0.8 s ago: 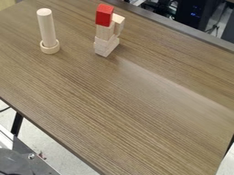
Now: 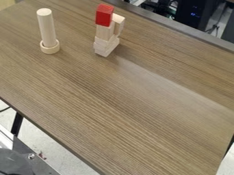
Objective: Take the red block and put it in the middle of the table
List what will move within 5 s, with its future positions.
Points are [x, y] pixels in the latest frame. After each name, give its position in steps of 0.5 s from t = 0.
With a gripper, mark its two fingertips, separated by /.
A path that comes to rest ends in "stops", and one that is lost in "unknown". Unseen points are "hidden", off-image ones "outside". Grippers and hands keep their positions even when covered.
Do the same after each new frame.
red block: [105, 15] [105, 15] [105, 15] [104, 15] [102, 15] [102, 3] [119, 1] [148, 13] [155, 29] [155, 44] [156, 59]
black robot gripper: outside outside [88, 1]/[115, 8] [86, 8]/[113, 15] [88, 16]/[110, 22] [91, 3]/[109, 6] [109, 0]/[127, 3] [136, 15]/[156, 20] [143, 31]/[163, 37] [144, 44]/[163, 51] [146, 58]/[163, 66]

